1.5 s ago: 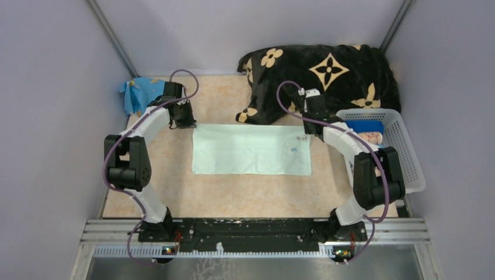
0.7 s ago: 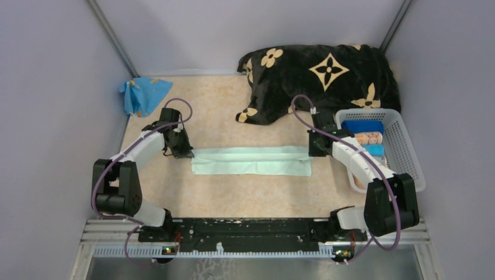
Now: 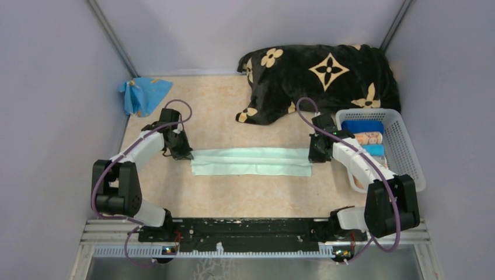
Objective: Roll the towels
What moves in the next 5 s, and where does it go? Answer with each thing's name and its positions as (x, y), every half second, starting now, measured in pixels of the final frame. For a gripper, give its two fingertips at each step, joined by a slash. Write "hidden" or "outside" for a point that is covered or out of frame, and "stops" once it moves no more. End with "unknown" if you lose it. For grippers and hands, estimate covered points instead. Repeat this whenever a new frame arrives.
robot's left gripper: (191, 158)/(191, 158) (185, 164)/(195, 157) (189, 173)/(197, 165) (191, 171)/(198, 165) (191, 171)/(198, 165) (192, 173)/(198, 167) (192, 173)/(197, 168) (193, 176)/(198, 172) (192, 171)/(192, 171) (189, 167)/(189, 167) (191, 170)/(191, 170)
robot's right gripper: (313, 161)/(313, 161) (307, 161)/(318, 163) (309, 165)/(316, 168) (308, 167)/(312, 169) (308, 170)/(309, 170) (310, 169)/(310, 169) (309, 171)/(309, 171) (309, 171)/(310, 171) (310, 168)/(311, 168) (312, 167)/(313, 167) (311, 174)/(311, 174)

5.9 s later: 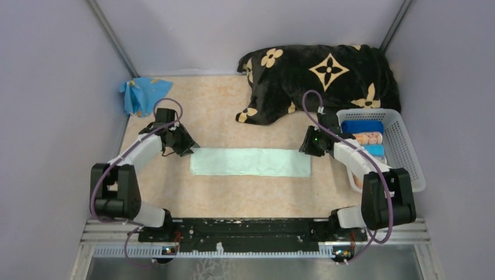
robot's left gripper: (194, 151)/(199, 146) (197, 155)/(200, 151) (193, 157)/(199, 152) (194, 162)/(202, 156) (193, 170)/(201, 164) (188, 174)/(198, 166) (187, 179)/(196, 173) (191, 176)/(192, 176) (189, 176)/(189, 176) (185, 180)/(189, 177) (190, 162)/(198, 156)
robot's right gripper: (300, 150)/(305, 152) (305, 148)/(309, 150) (302, 150)/(308, 152) (296, 162)/(301, 163) (302, 168)/(308, 169) (305, 169)/(309, 170) (307, 170)/(308, 171) (310, 168)/(310, 169) (309, 178)/(310, 179) (308, 178)/(310, 179) (299, 153)/(306, 155)

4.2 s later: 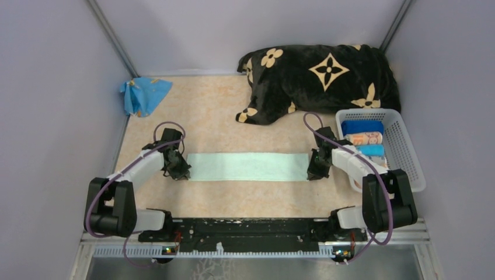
mint green towel: (247, 167) (247, 167) (247, 167) (247, 167) (247, 167) (245, 169) (245, 169) (245, 169) (270, 159) (261, 164) (251, 169)
robot's left gripper: (188, 177)/(188, 177) (182, 180)/(190, 174) (199, 155)/(207, 149) (199, 160)/(207, 155) (195, 164)/(202, 158) (189, 161)/(202, 153) (178, 153)/(195, 146) (176, 153)/(193, 146) (186, 159)/(202, 151) (205, 174)/(217, 166) (216, 177)/(222, 172)
robot's right gripper: (309, 178)/(309, 179) (308, 175)/(313, 177) (294, 147)/(301, 149) (291, 154)/(298, 156) (299, 155)/(305, 158) (304, 159)/(313, 160) (301, 166)/(309, 166) (303, 166)/(304, 166) (326, 137)/(327, 137) (284, 142)/(285, 141) (243, 164)/(244, 164)

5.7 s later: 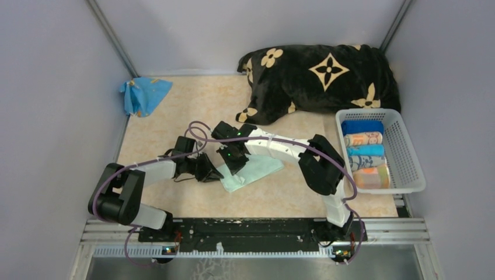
mint green towel: (249, 169) (249, 169) (248, 169) (248, 169) (247, 168) (245, 168) (240, 167) (239, 164) (239, 162) (238, 158) (237, 155)
robot's left gripper: (222, 178)/(223, 177) (222, 178)/(223, 177) (220, 179)/(222, 177) (205, 181)/(214, 175) (229, 166)/(236, 162) (223, 177)/(230, 172) (219, 152)/(231, 147) (220, 144)/(229, 142) (223, 143)/(231, 140) (240, 133)/(251, 132) (224, 122)/(239, 120)
robot's right gripper: (233, 173)/(233, 173) (227, 176)/(227, 176) (222, 177)/(226, 175) (246, 163)/(252, 161) (264, 156)/(269, 155) (269, 166)/(274, 166) (255, 186)/(260, 185) (256, 159)/(261, 158) (259, 167)/(264, 166) (242, 187)/(246, 185) (258, 163)/(263, 161)

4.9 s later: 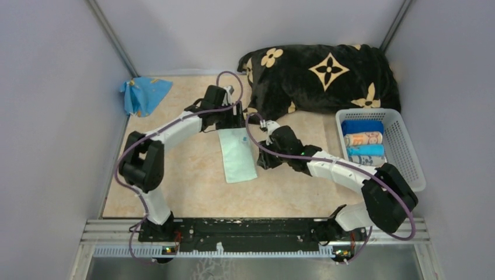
mint green towel: (237, 155) (235, 158) (232, 160) (232, 160) (232, 160) (231, 162) (230, 164) (231, 164) stops
robot's left gripper: (232, 126)/(246, 125) (206, 157)/(222, 151) (195, 175)/(210, 166) (202, 179)/(215, 169) (202, 180)/(215, 169) (201, 184)/(213, 173) (204, 185)/(214, 177) (206, 177)/(209, 175) (193, 178)/(206, 168) (204, 183)/(216, 174) (211, 180)/(219, 174)
robot's right gripper: (257, 164)/(262, 161) (252, 174)/(256, 172) (236, 184)/(241, 180) (231, 185)/(236, 175) (234, 189)/(237, 181) (232, 185)/(232, 184) (227, 189)/(228, 189) (227, 189)/(227, 188) (232, 183)/(232, 184) stops

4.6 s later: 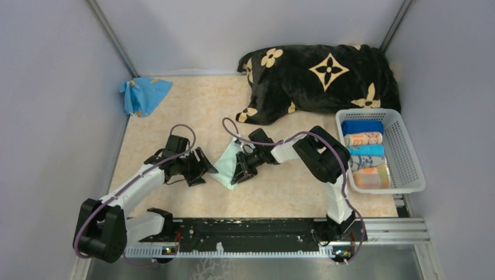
robot's left gripper: (206, 181)/(217, 172) (213, 178)/(220, 172) (216, 175)/(221, 171) (216, 175)/(221, 171) (213, 176)/(220, 170) (200, 183)/(210, 174) (194, 185)/(205, 175) (202, 191)/(210, 184) (207, 193)/(215, 187) (210, 188)/(217, 182) (210, 188)/(218, 181)
robot's right gripper: (232, 183)/(232, 183) (233, 182)/(235, 182) (228, 183)/(233, 177) (221, 193)/(227, 183) (224, 190)/(224, 190) (223, 184)/(224, 184) (227, 192)/(227, 192) (229, 194)/(229, 194) (229, 193)/(230, 193) (230, 188)/(235, 185) (225, 196)/(230, 188)

